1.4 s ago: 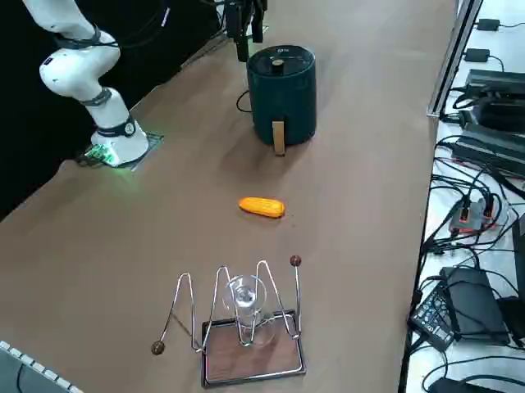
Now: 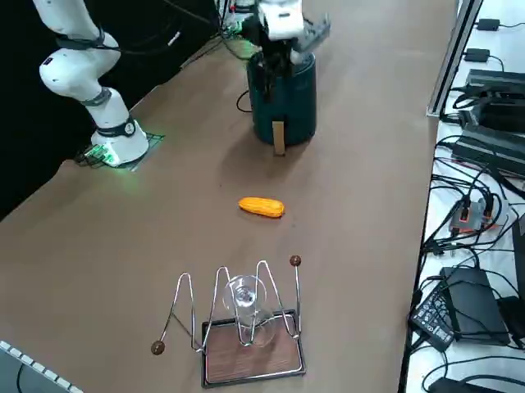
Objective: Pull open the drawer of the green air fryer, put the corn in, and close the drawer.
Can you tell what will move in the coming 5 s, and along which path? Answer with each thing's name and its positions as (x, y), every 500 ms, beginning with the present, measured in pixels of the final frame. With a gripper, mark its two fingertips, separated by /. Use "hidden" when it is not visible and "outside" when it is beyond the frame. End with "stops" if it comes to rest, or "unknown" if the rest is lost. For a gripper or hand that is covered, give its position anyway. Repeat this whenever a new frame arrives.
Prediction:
green air fryer drawer with wooden handle: (283, 123) (283, 123) (283, 123) (283, 123) (283, 123) (283, 123) (283, 123) (283, 126) (283, 131) (282, 137) (282, 142)
gripper: (270, 102)/(291, 82) (273, 117)/(303, 105) (272, 117)/(303, 113) (268, 120)/(297, 119) (265, 121)/(293, 122) (266, 123)/(293, 123) (273, 125)/(290, 125) (275, 127)/(289, 128) (273, 137)/(287, 138) (273, 143)/(287, 144) (270, 145)/(289, 146)

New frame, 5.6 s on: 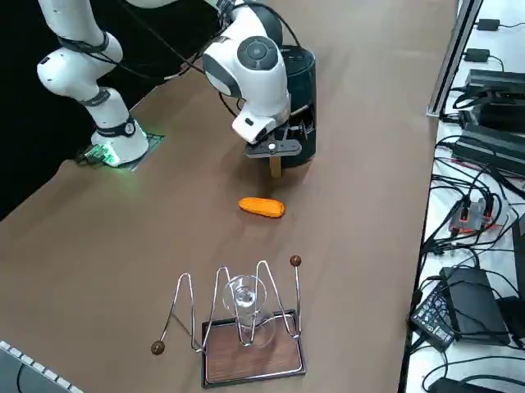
yellow corn cob: (262, 207) (262, 207) (262, 207) (264, 203) (267, 198) (270, 193) (282, 146) (289, 120) (288, 120) (286, 124) hidden
gripper: (267, 153)/(299, 150) (261, 178)/(291, 165) (260, 200)/(281, 177) (265, 213)/(282, 190) (267, 217)/(280, 197) (278, 203)/(287, 188) (290, 152)/(299, 137) (298, 124)/(307, 112) (295, 128)/(303, 116) (288, 128)/(302, 111) (281, 129)/(298, 110)

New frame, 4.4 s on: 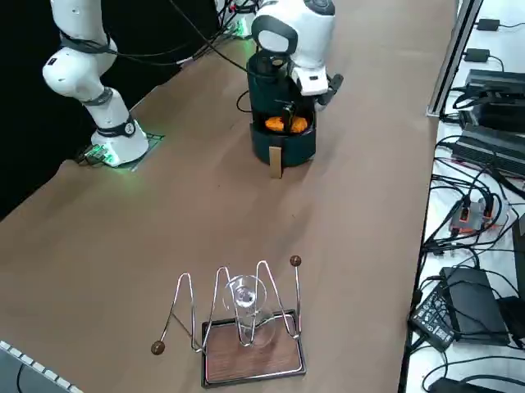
gripper: (290, 129)/(302, 113) (284, 126)/(300, 107) (269, 141)/(295, 127) (268, 143)/(298, 136) (263, 153)/(294, 152) (263, 153)/(293, 154) (267, 152)/(295, 154) (275, 153)/(289, 154) (277, 148)/(291, 148) (277, 144)/(291, 143) (274, 144)/(289, 143)

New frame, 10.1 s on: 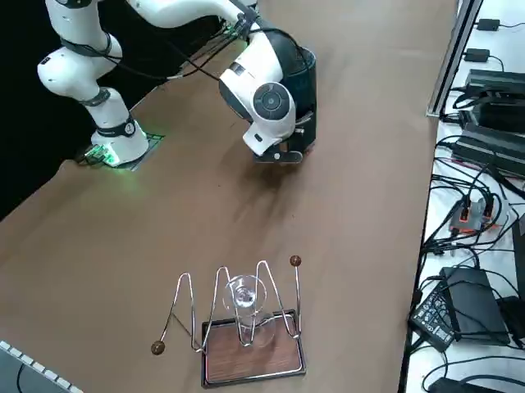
gripper: (279, 138)/(293, 138) (279, 137)/(293, 137) (280, 134)/(294, 134) (280, 132)/(294, 131) (281, 130)/(295, 130) (281, 130)/(295, 130) (280, 129)/(296, 128) (279, 125)/(307, 124) (278, 122)/(308, 119) (273, 115)/(304, 109) (265, 104)/(293, 85)

